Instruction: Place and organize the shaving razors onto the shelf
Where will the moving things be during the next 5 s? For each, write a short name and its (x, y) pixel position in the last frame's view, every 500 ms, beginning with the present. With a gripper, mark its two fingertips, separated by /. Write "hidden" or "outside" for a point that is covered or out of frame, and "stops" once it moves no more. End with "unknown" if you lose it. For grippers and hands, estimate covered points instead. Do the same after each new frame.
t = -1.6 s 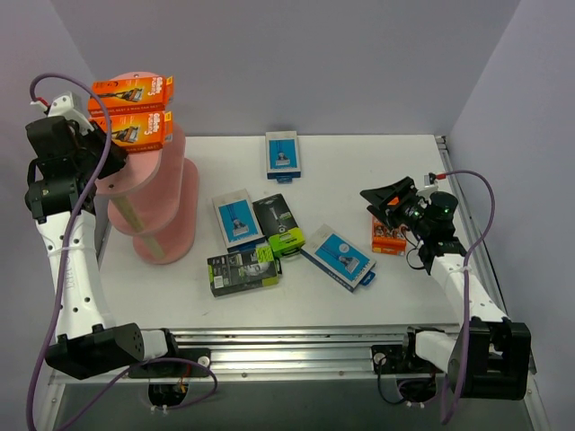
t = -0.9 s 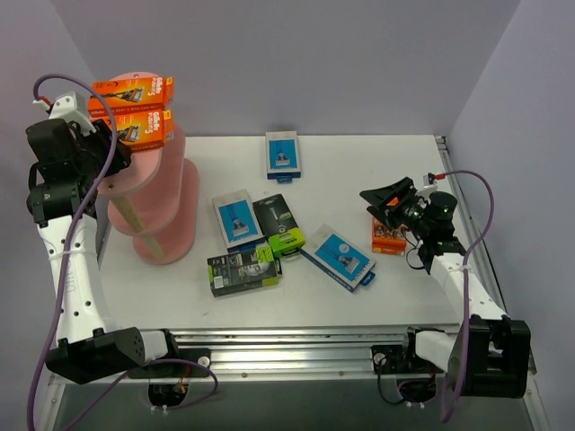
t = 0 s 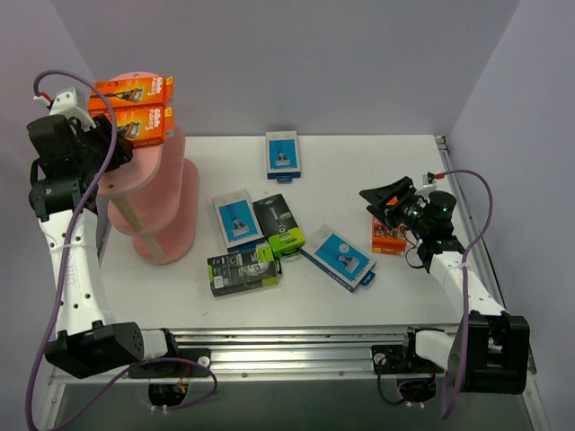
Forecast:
robot's left gripper: (113, 150)/(131, 143) (113, 146)/(131, 139) (112, 142)/(131, 135) (113, 139)/(131, 132) (115, 145)/(133, 137) (155, 165)/(173, 160) (239, 199)/(257, 201) (311, 202)/(327, 204) (353, 207)/(365, 209) (366, 223)/(376, 224) (368, 228)/(374, 228)
robot's right gripper: (363, 193)/(368, 205) (362, 192)/(367, 204) (362, 193)/(367, 205) (362, 194)/(367, 205) (362, 193)/(367, 205) (367, 194)/(374, 206) (383, 215)/(398, 234) (408, 208)/(423, 228) (404, 213)/(411, 223) (399, 210)/(406, 219) (397, 209)/(403, 218)

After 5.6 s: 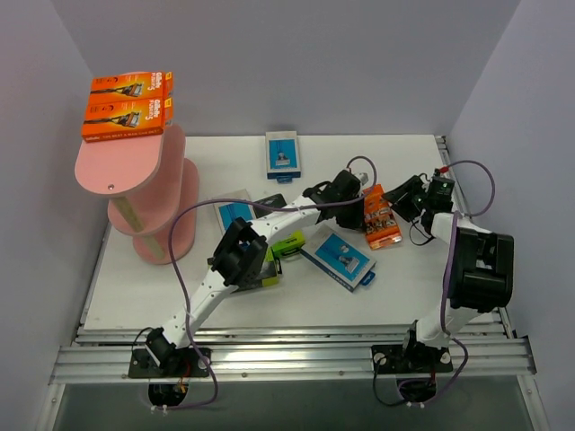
orange Gillette razor box: (380, 216) (368, 219) (356, 221) (348, 224) (353, 225) (354, 225) (354, 225) (354, 225) (354, 225) (354, 222) (354, 215)
black and green razor box with barcode: (243, 270) (243, 270) (243, 270) (243, 271) (238, 276) (235, 278) stops
robot's left gripper: (363, 228)/(366, 229) (350, 231)/(353, 231) (339, 228)/(341, 228) (326, 226)/(328, 226) (317, 226)/(318, 226) (312, 227)/(314, 226) (302, 222)/(303, 221) (307, 209)/(309, 209) (314, 207)/(316, 206) (321, 212)/(323, 212) (322, 213)/(324, 213)
robot's right gripper: (383, 197)/(389, 205) (364, 192)/(369, 199) (350, 201)/(356, 207) (336, 212)/(341, 218) (333, 231)/(339, 238) (352, 222)/(358, 229) (383, 240)/(390, 254) (379, 244)/(387, 260) (377, 238)/(384, 255) (364, 235)/(369, 247) (368, 233)/(370, 237)

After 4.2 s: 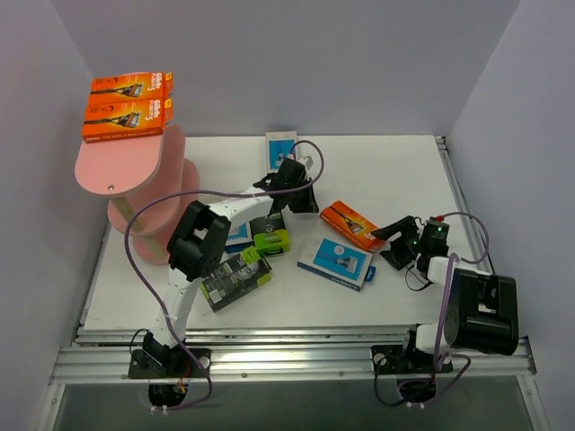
orange Gillette razor box: (354, 225) (354, 219) (354, 213) (353, 203) (349, 177) (321, 148) (255, 135) (178, 152) (140, 154) (119, 159) (120, 156)
robot's left gripper: (317, 208)/(319, 208) (322, 213)/(323, 213) (321, 212)/(323, 212) (303, 189)/(305, 189) (285, 164)/(291, 165) (227, 166)/(236, 167) (135, 159)/(148, 157) (89, 156)/(106, 152) (110, 153)/(127, 150) (117, 144)/(129, 142) (120, 143)/(131, 140)
robot's right gripper: (373, 234)/(380, 251) (367, 240)/(368, 244) (370, 225)/(372, 229) (371, 218)/(372, 221) (370, 196)/(371, 199) (352, 160)/(354, 163) (291, 144)/(293, 146) (211, 162)/(213, 164) (180, 160)/(183, 161) (161, 165)/(163, 167) (156, 160)/(158, 162)

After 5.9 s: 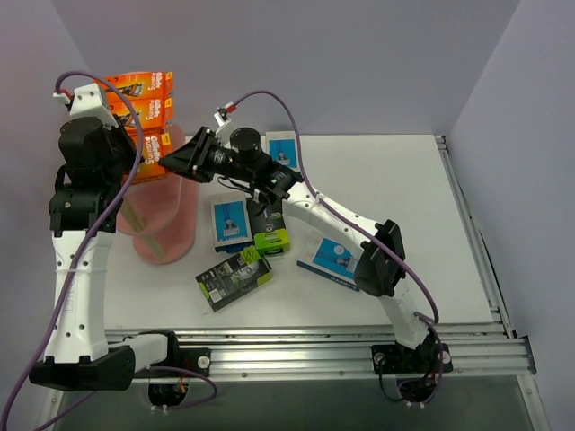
robot's left gripper: (122, 144)/(131, 142) (125, 146)/(133, 143) (126, 144)/(135, 141) (126, 141)/(135, 139) (97, 134)/(116, 127) (100, 172)/(111, 168) (121, 188)/(129, 185) (122, 189)/(129, 186) (116, 185)/(124, 183) (117, 181)/(124, 178) (112, 181)/(119, 178)
robot's right gripper: (159, 162)/(162, 165) (152, 154)/(159, 162) (167, 162)/(174, 172) (191, 151)/(196, 161) (241, 162)/(245, 171) (271, 185)/(276, 193) (293, 195)/(299, 202) (305, 192)/(311, 200) (308, 196)/(314, 204) stops

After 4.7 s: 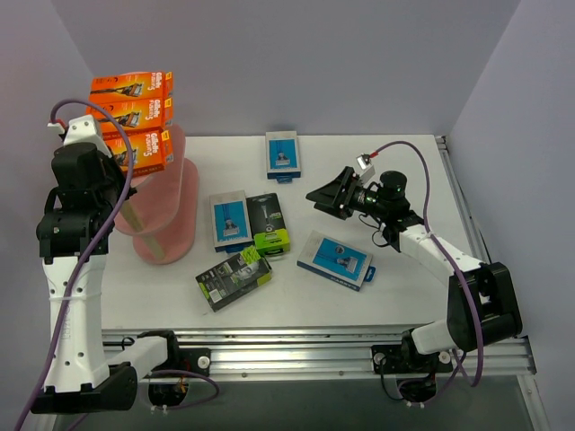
robot's left gripper: (115, 180)/(122, 178) (110, 181)/(117, 179) (101, 183)/(108, 180) (99, 181)/(106, 179) (100, 179)/(108, 176) (101, 177)/(108, 174) (106, 177)/(114, 175) (119, 180)/(126, 177) (127, 177)/(134, 174) (129, 172)/(136, 169) (128, 171)/(135, 169)

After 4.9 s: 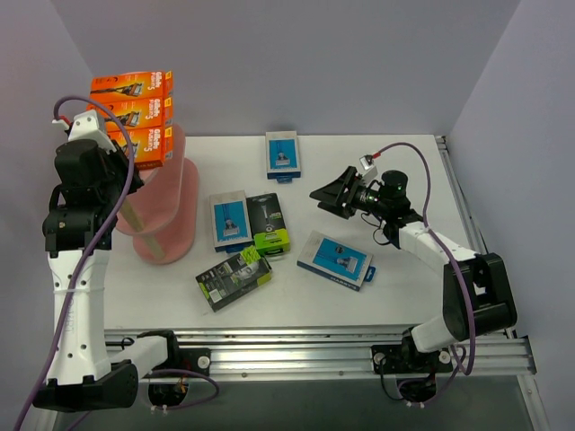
black and green razor box: (268, 224) (268, 224) (268, 224) (268, 224) (268, 224) (268, 224) (268, 224) (268, 224) (266, 219) (272, 212) (293, 213)
robot's left gripper: (128, 171)/(135, 169) (115, 181)/(136, 174) (120, 203)/(157, 194) (167, 218)/(200, 219) (179, 224)/(212, 227) stops
robot's right gripper: (312, 195)/(318, 203) (313, 198)/(320, 205) (317, 218)/(327, 225) (294, 241)/(304, 248) (273, 257)/(281, 263) (270, 250)/(275, 255) (270, 249)/(274, 253) (271, 251)/(275, 254) (271, 244)/(271, 244) (277, 228)/(277, 228) (302, 223)/(302, 223)

